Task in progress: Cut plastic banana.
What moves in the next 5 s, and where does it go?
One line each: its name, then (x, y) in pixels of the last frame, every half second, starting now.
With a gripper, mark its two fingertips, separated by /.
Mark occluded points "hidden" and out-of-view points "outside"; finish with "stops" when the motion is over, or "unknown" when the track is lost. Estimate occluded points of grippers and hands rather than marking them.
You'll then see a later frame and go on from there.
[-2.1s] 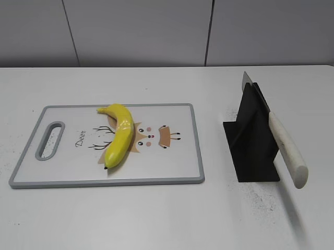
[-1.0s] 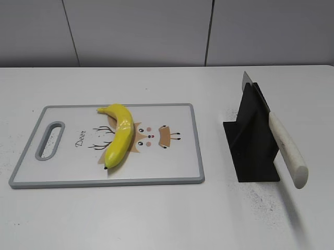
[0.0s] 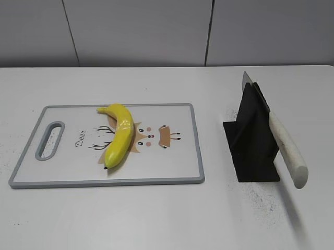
white-handled knife: (272, 126) (272, 126) (272, 126) (272, 126) (272, 126) (274, 125) (278, 121) (287, 108) (292, 76) (286, 39) (236, 39)
robot's right gripper: outside outside outside (295, 126)/(325, 121) (269, 147)/(295, 146) (274, 163)/(284, 163) (275, 155)/(286, 155) (284, 132)/(295, 133) (295, 84)/(306, 84) (299, 49)/(310, 48) (243, 50)/(249, 46)

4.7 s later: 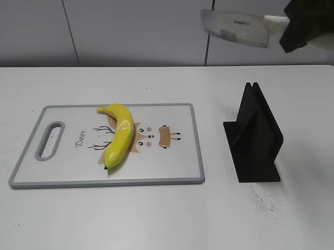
white-handled knife: (270, 33) (216, 42) (169, 62) (144, 73) (137, 81) (134, 89) (139, 114) (139, 95) (148, 79) (168, 82) (193, 47)
robot's left gripper: outside outside (23, 32)/(33, 60) (77, 67)/(76, 92) (84, 81)/(83, 93) (83, 94)/(83, 94) (96, 127)/(96, 127) (91, 99)/(91, 100) (82, 76)/(82, 86) (71, 52)/(83, 75) outside/(10, 63)
robot's right gripper: (287, 45)/(296, 42) (235, 53)/(239, 48) (200, 65)/(201, 59) (176, 75)/(176, 68) (173, 74)/(172, 67) (167, 90)/(166, 84) (180, 136)/(180, 131) (185, 107)/(185, 102) (188, 87)/(188, 82) (194, 86)/(195, 81) (204, 52)/(209, 48)

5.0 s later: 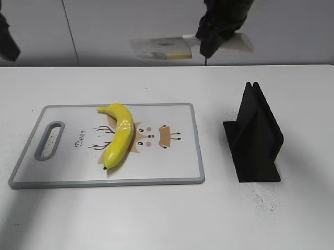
white-handled knife: (190, 47) (224, 43) (261, 47) (300, 81) (297, 90) (290, 99) (282, 108) (275, 121) (273, 126) stops
robot's left gripper: outside/(17, 58) outside outside outside stops
robot's right gripper: (204, 55)/(208, 51) (216, 29)/(224, 27) (265, 57)/(275, 55) (318, 103)/(330, 103) (307, 104)/(319, 105) (283, 119)/(294, 119) (279, 126)/(290, 126) (277, 134)/(290, 134) (266, 119)/(309, 117) outside outside

